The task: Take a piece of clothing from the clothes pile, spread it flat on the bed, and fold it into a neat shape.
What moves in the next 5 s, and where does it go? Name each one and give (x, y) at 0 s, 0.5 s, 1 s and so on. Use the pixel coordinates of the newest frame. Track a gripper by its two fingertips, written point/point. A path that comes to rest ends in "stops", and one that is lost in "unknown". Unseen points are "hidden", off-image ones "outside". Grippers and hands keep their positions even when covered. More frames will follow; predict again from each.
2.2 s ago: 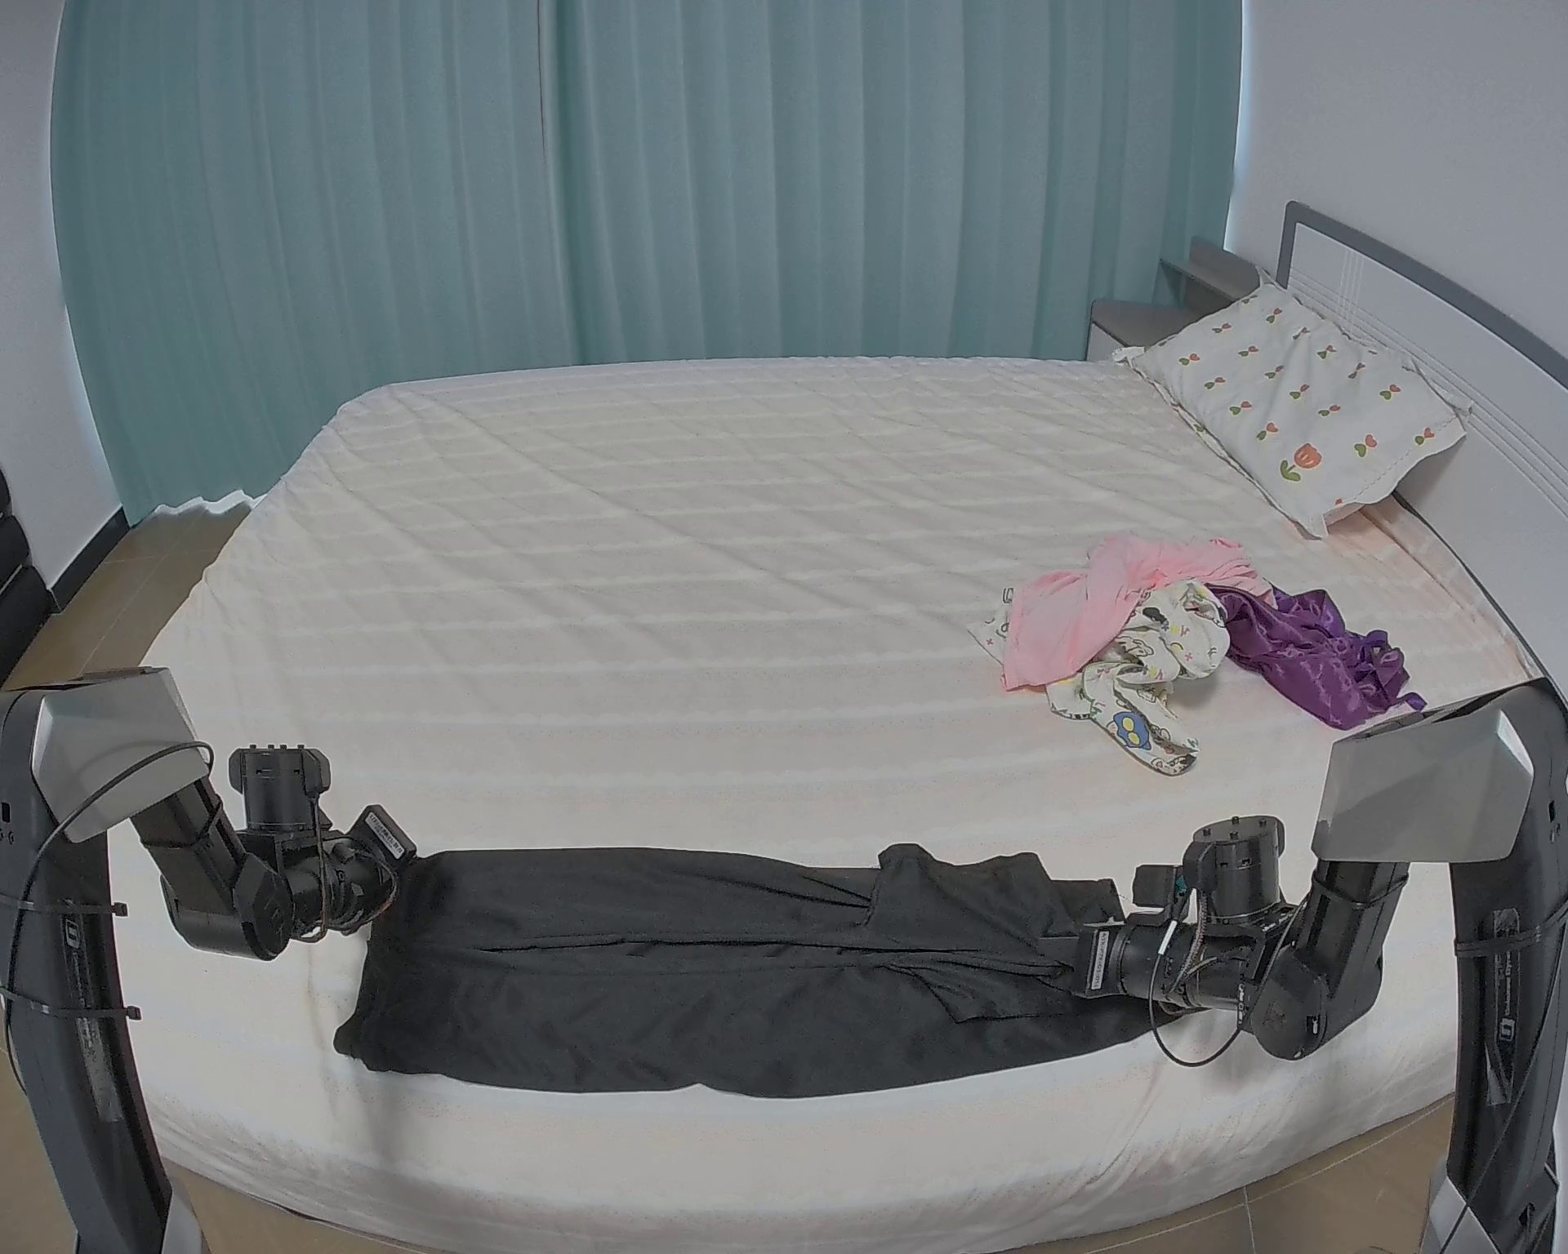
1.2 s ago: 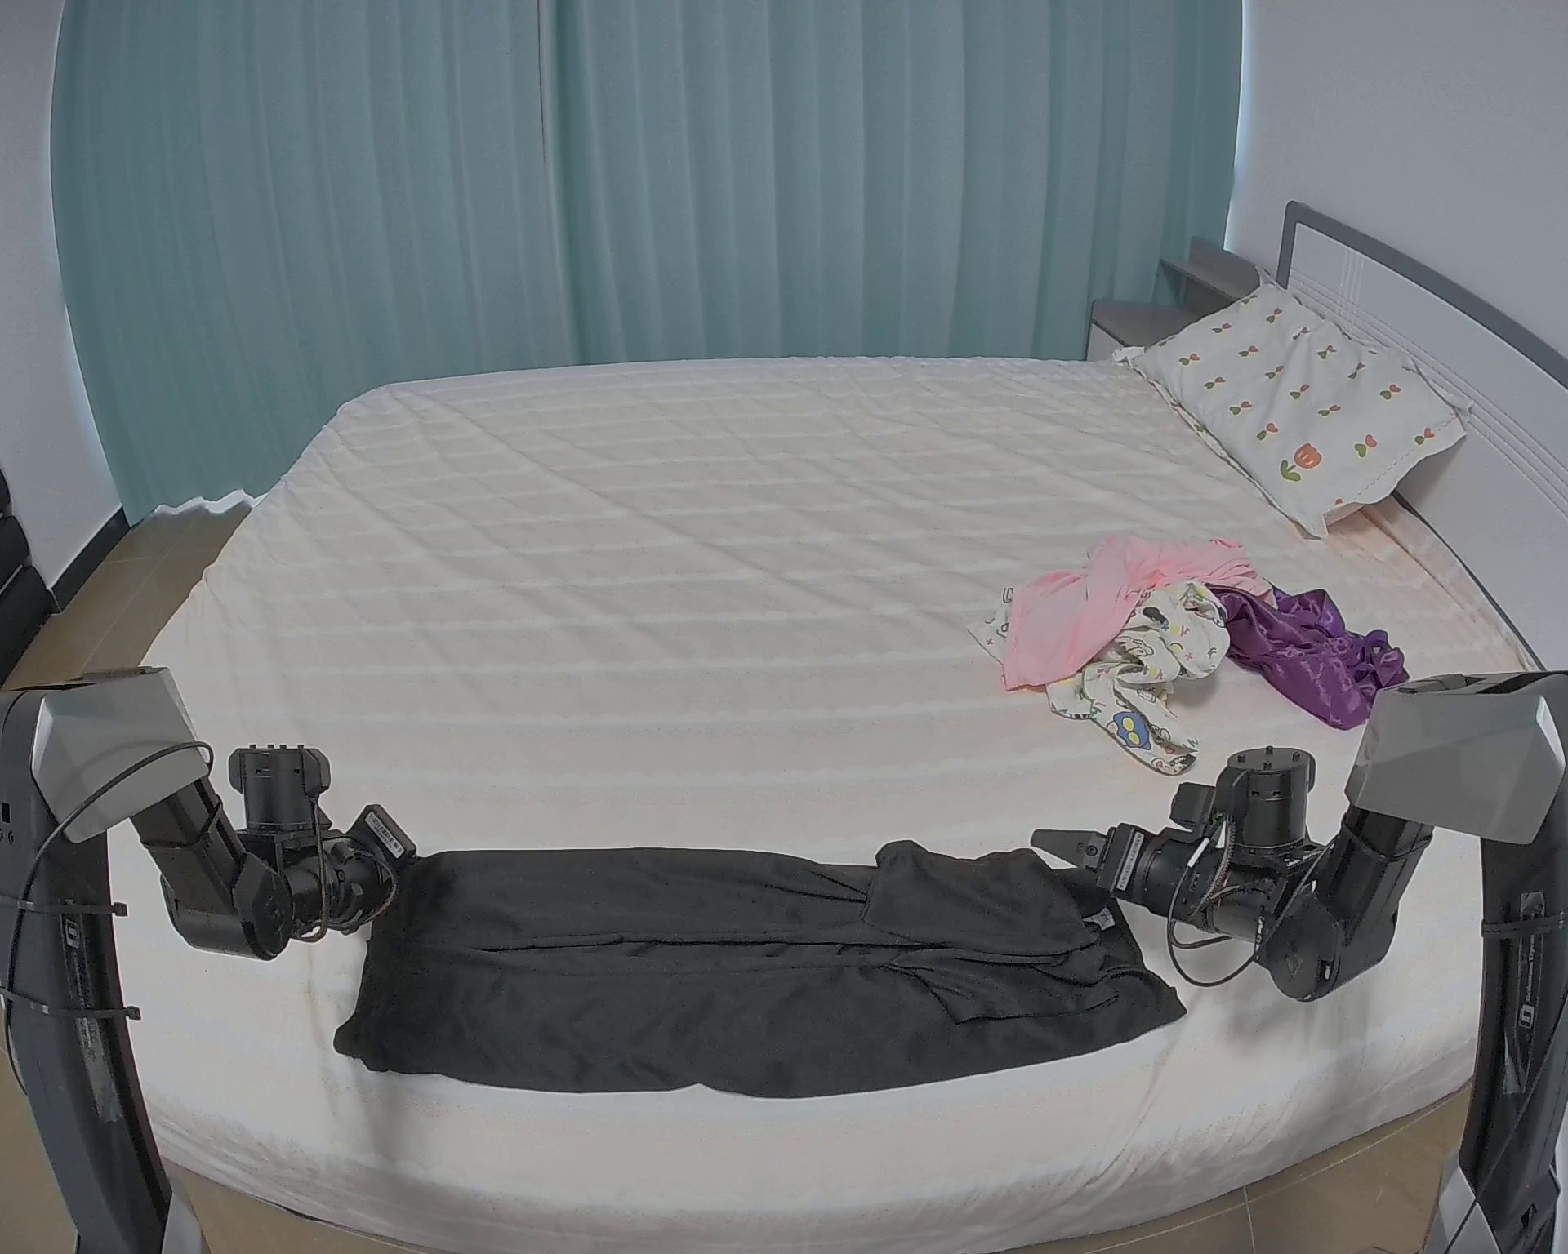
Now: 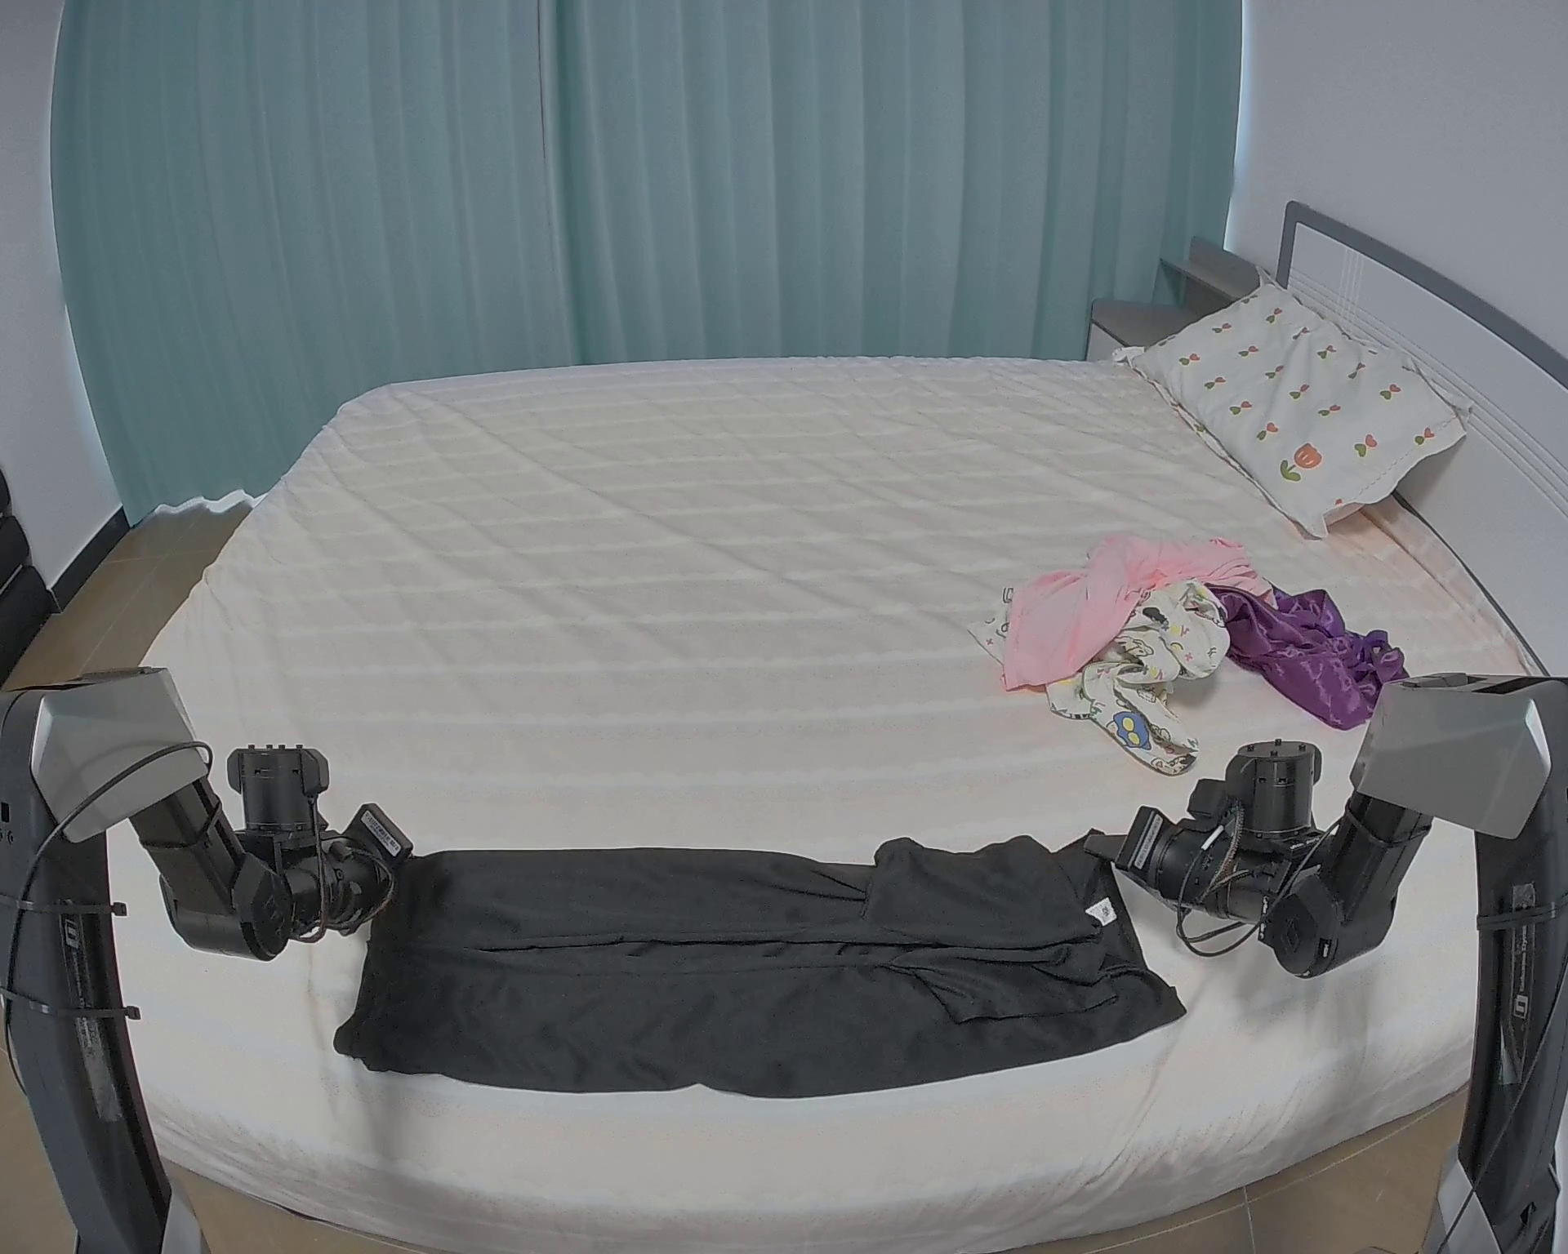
robot's left gripper: (404, 859)/(407, 854) (390, 860)/(393, 855) (377, 879)/(406, 837) (344, 845)/(392, 769) (348, 891)/(425, 849) (363, 927)/(447, 898) (374, 941)/(457, 912) (379, 942)/(463, 914) (380, 927)/(464, 900) (401, 934)/(481, 905) (432, 927)/(444, 922)
robot's right gripper: (1092, 841)/(1095, 843) (1106, 837)/(1109, 839) (1085, 820)/(1124, 855) (1121, 832)/(1173, 886) (1135, 864)/(1182, 924) (1134, 877)/(1181, 936) stops

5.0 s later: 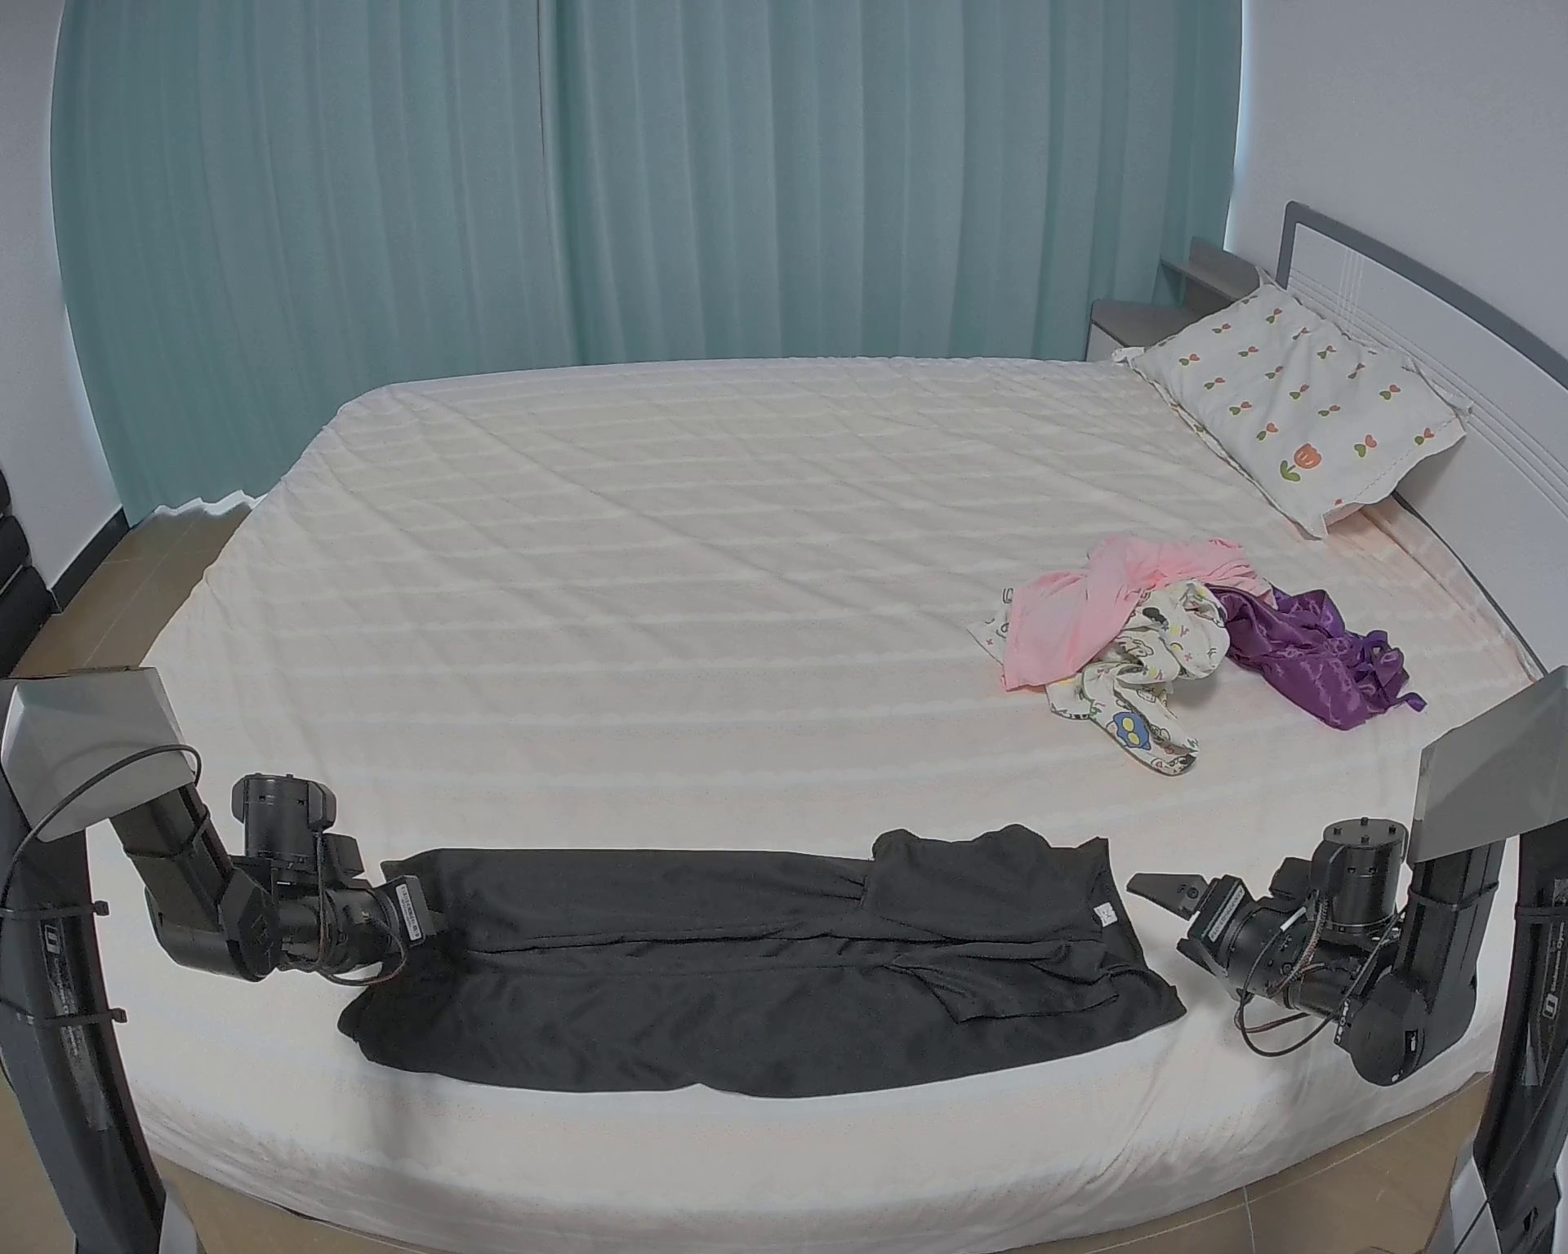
black garment: (757, 965) (744, 965) (696, 969) (638, 975) (640, 974) (617, 973) (581, 974) (528, 979) (518, 980) (519, 980) (519, 963)
robot's left gripper: (432, 927)/(444, 922) (387, 906)/(393, 902) (318, 884)/(324, 880) (249, 868)/(253, 863) (320, 862)/(326, 857) (392, 881)/(400, 876) (478, 885)/(487, 880) (584, 894)/(594, 889) (577, 907)/(665, 852) (580, 898)/(671, 810) (494, 938)/(564, 845)

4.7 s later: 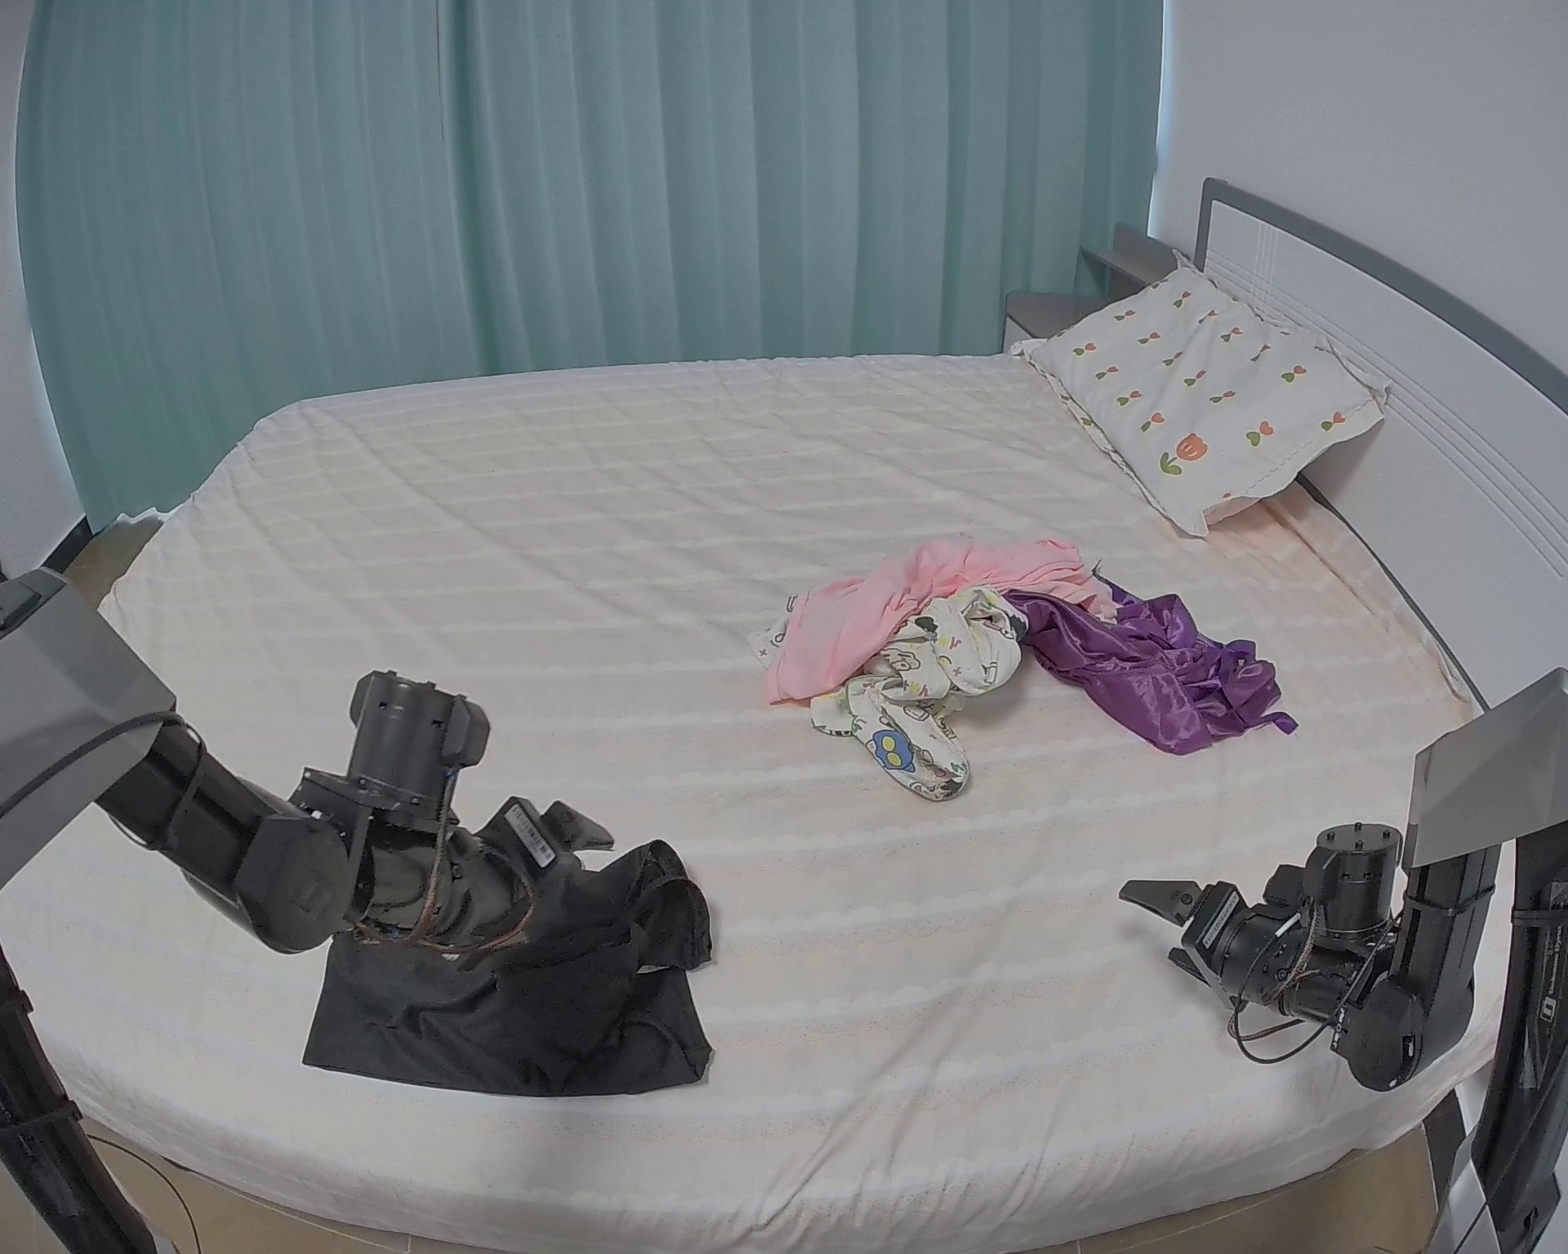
black garment: (519, 980) (519, 953) (519, 926) (626, 930) (732, 934) (838, 938) (846, 943) (855, 947) (862, 950) stops
robot's left gripper: (521, 931)/(605, 842) (497, 946)/(557, 851) (491, 996)/(543, 901) (487, 994)/(537, 898) stops
robot's right gripper: (1127, 888)/(1174, 950) (1109, 899)/(1157, 961) (1105, 903)/(1154, 964) (1106, 896)/(1158, 956) (1043, 895)/(1118, 935) (940, 910)/(1049, 912) (907, 945)/(1022, 916) (882, 951)/(999, 913) (925, 962)/(1039, 920) (1056, 924)/(1166, 902) (1128, 945)/(1235, 926)

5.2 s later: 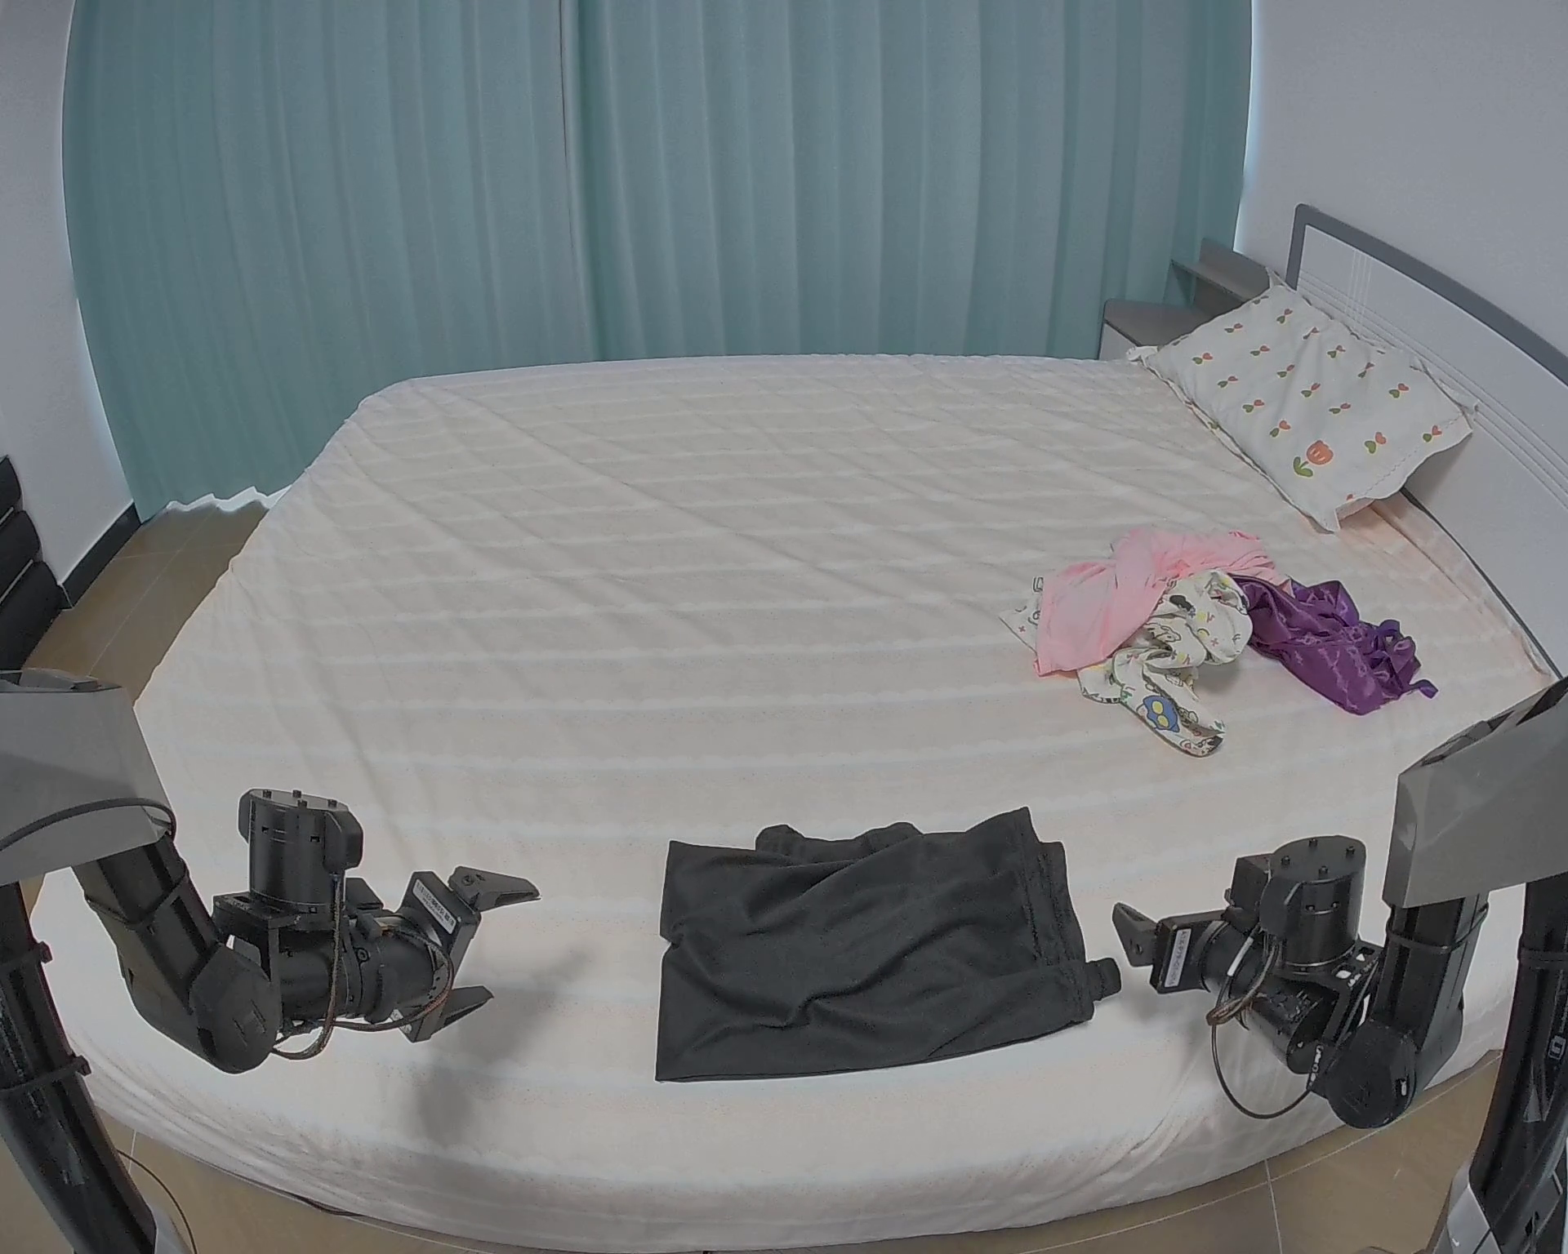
black garment: (872, 950) (872, 950) (872, 950) (874, 949) (882, 945) (882, 945) (882, 945) (872, 901) stops
robot's right gripper: (1124, 906)/(1230, 895) (1041, 821)/(1123, 844) (1004, 779)/(1063, 824) (1010, 810)/(1015, 814) (1051, 797)/(1054, 799) (1037, 775)/(1083, 820) (1056, 829)/(1111, 878) (1067, 909)/(1128, 946) (1036, 907)/(1098, 942) (1071, 951)/(1075, 953) (1090, 984)/(1094, 985)

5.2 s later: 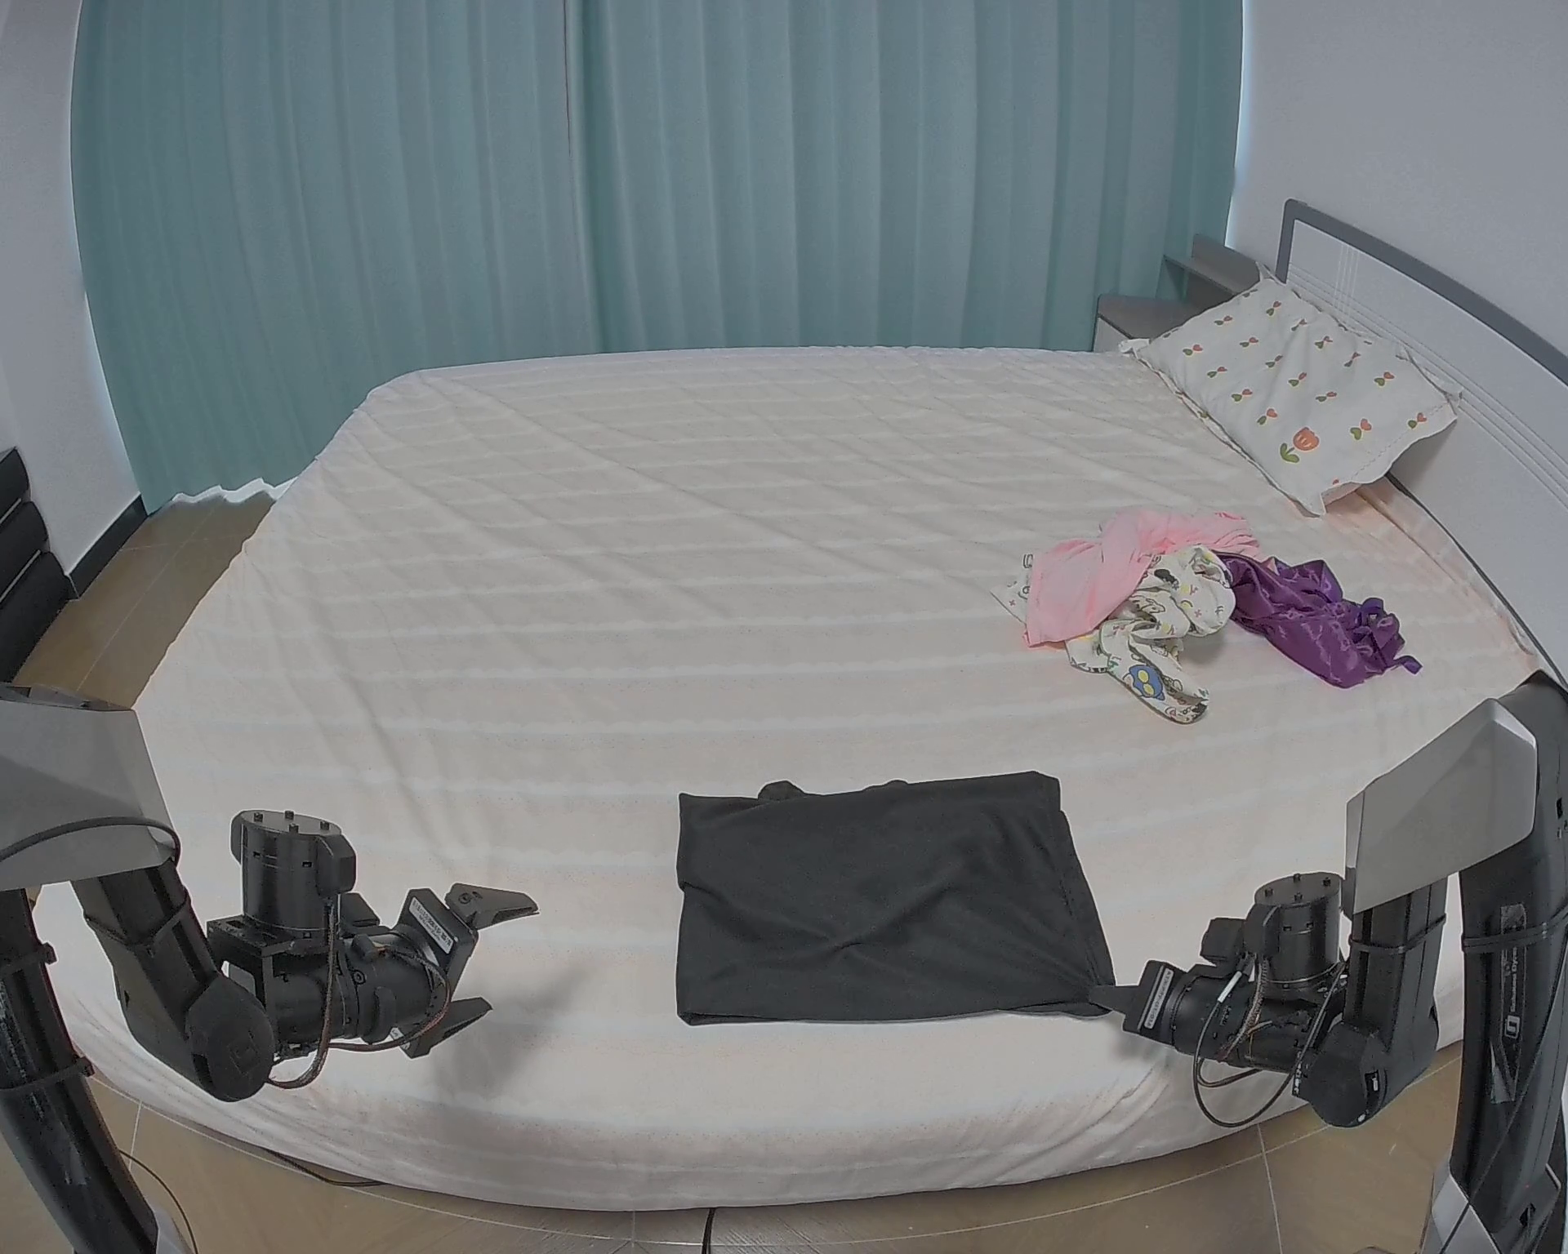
black garment: (887, 904) (887, 904) (887, 904) (891, 931) stops
robot's right gripper: (1095, 990)/(1099, 992) (1080, 943)/(1144, 974) (1045, 795)/(1100, 839) (1020, 782)/(1072, 826) (1050, 793)/(1052, 796) (1064, 787)/(1066, 790) (1059, 789)/(1106, 842) (1045, 875)/(1097, 910) (1039, 874)/(1093, 908) (1038, 878)/(1092, 909) (979, 899)/(1038, 919)

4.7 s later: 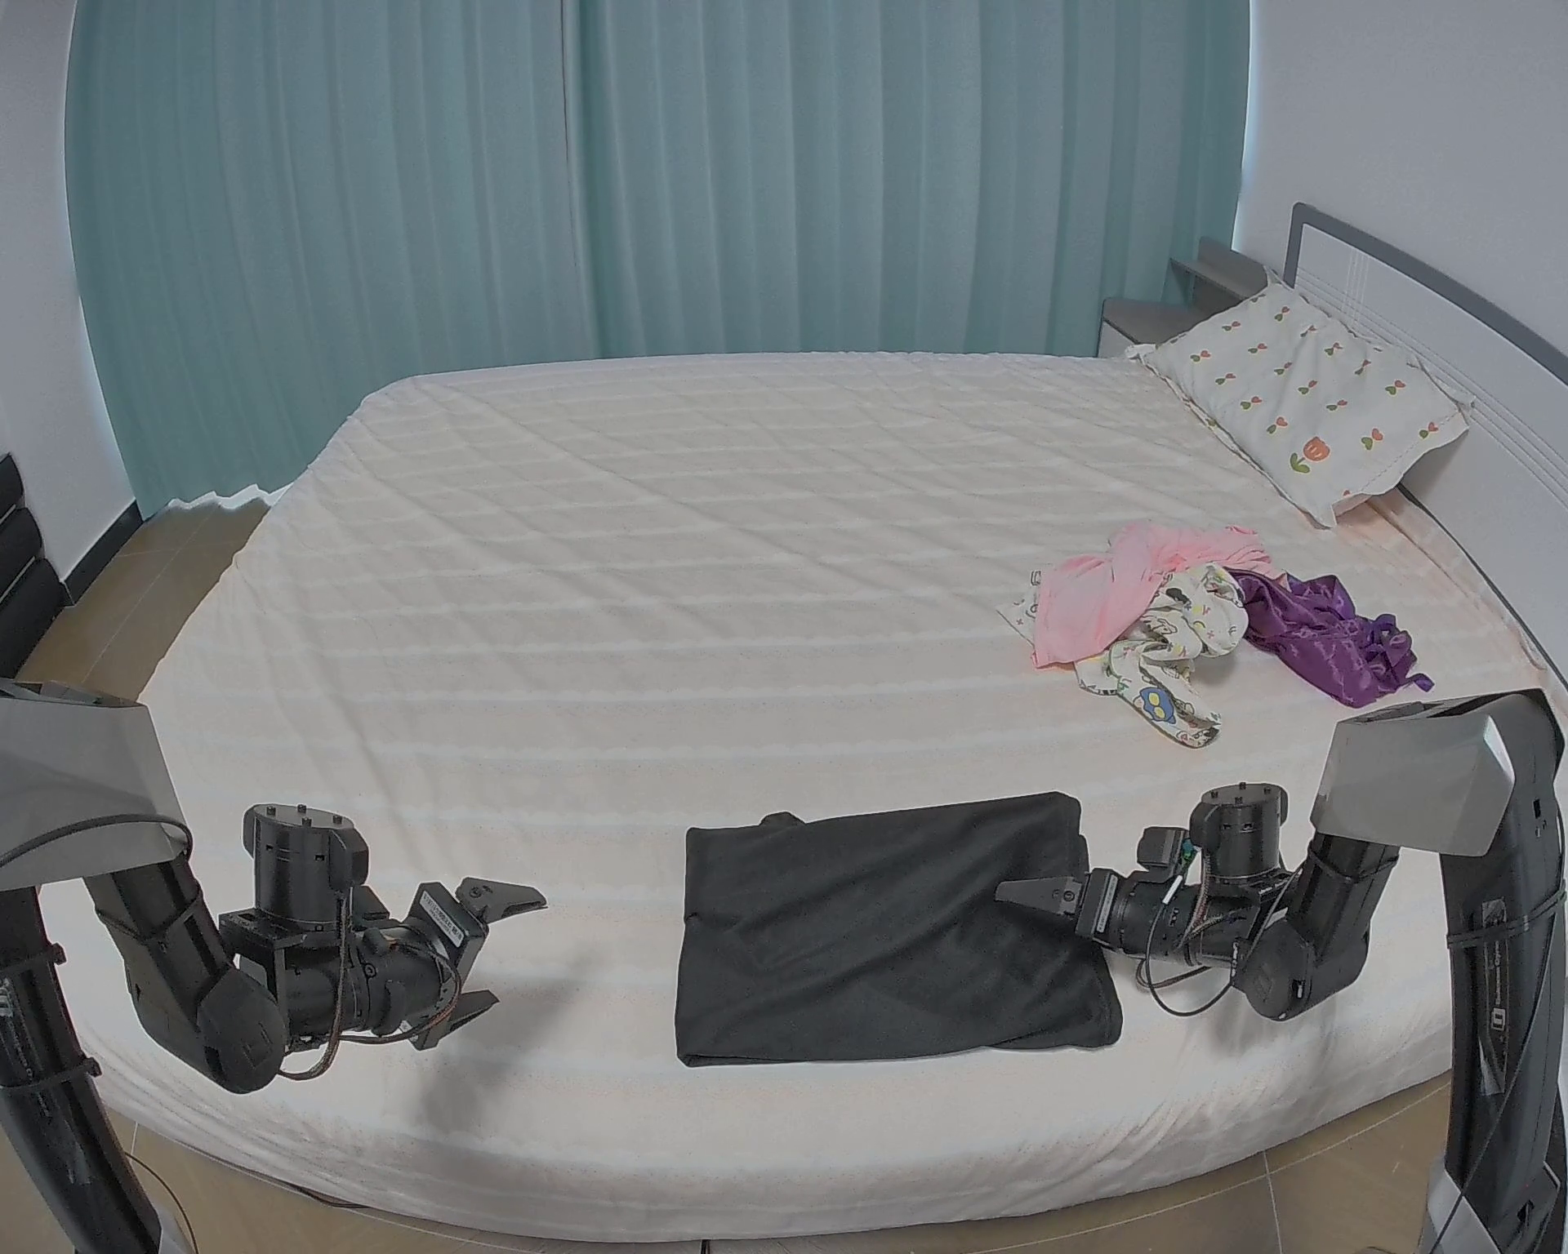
black garment: (897, 933) (894, 933) (891, 933) (902, 933) (924, 933) (946, 933) (947, 933) (957, 932) (961, 929) (957, 939) (961, 944)
robot's right gripper: (1003, 887)/(1060, 914) (960, 909)/(1023, 923) (939, 910)/(990, 917) (968, 911)/(973, 912) (1022, 901)/(1027, 903) (1044, 904)/(1049, 906) (1049, 900)/(1054, 902) (1059, 894)/(1064, 897) (1061, 893)/(1066, 896) (1052, 893)/(1067, 899) (1067, 857)/(1115, 882)

